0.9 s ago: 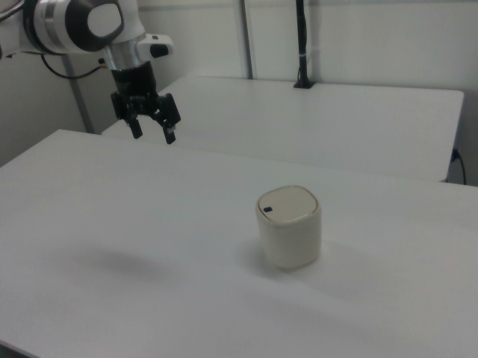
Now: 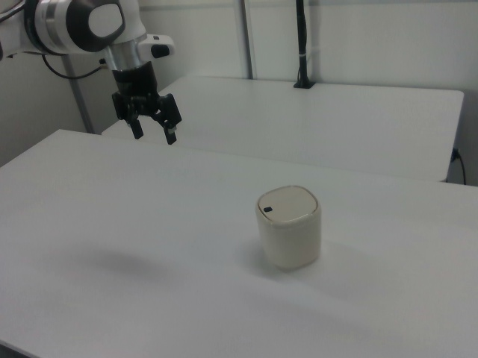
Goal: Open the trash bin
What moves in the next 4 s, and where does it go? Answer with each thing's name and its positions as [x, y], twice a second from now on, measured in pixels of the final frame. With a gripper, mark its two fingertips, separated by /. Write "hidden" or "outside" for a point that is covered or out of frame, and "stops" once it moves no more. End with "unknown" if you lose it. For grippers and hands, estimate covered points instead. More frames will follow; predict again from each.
gripper: [173, 142]/[142, 138] [165, 148]/[152, 146] [166, 157]/[165, 157] [227, 169]/[227, 168] [265, 192]/[265, 191] [272, 204]/[271, 204] [273, 197]/[272, 196] [206, 163]/[204, 162] [173, 152]/[169, 152]

